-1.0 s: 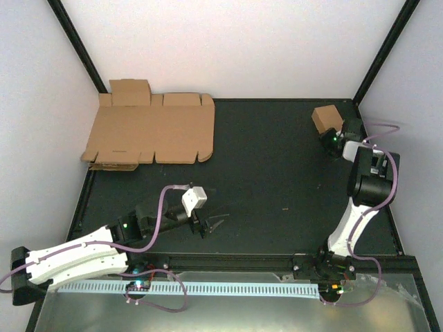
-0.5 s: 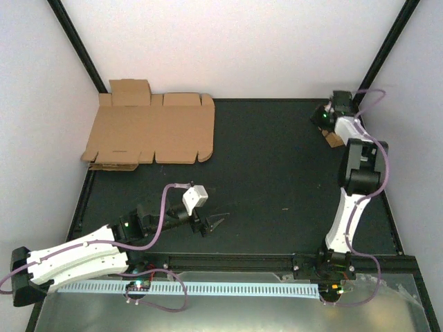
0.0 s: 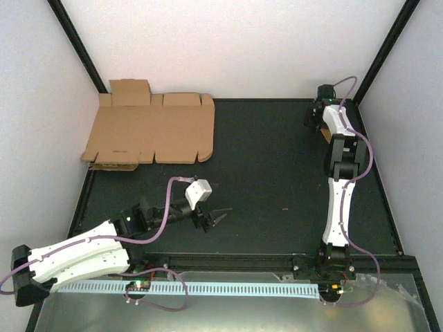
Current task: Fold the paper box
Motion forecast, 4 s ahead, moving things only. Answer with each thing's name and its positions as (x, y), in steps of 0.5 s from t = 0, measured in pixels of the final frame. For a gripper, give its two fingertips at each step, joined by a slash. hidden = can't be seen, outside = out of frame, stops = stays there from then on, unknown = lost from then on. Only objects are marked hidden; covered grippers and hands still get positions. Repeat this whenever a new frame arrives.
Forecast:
folded cardboard box: (336, 127) (347, 125) (349, 125) (353, 125) stops
robot's left gripper: (217, 186)/(231, 210) (221, 185)/(235, 207) (223, 183)/(237, 205) (222, 182)/(237, 204) (206, 171)/(225, 187) (176, 154)/(199, 160) (173, 164)/(195, 170) (147, 168)/(173, 171) (143, 172)/(169, 173)
robot's right gripper: (314, 125)/(314, 125) (331, 126)/(331, 126) (332, 117)/(332, 117) (339, 118)/(340, 118) (336, 101)/(340, 103) (284, 127)/(295, 129) (276, 161)/(298, 161) (297, 164)/(322, 167) (295, 161)/(321, 164)

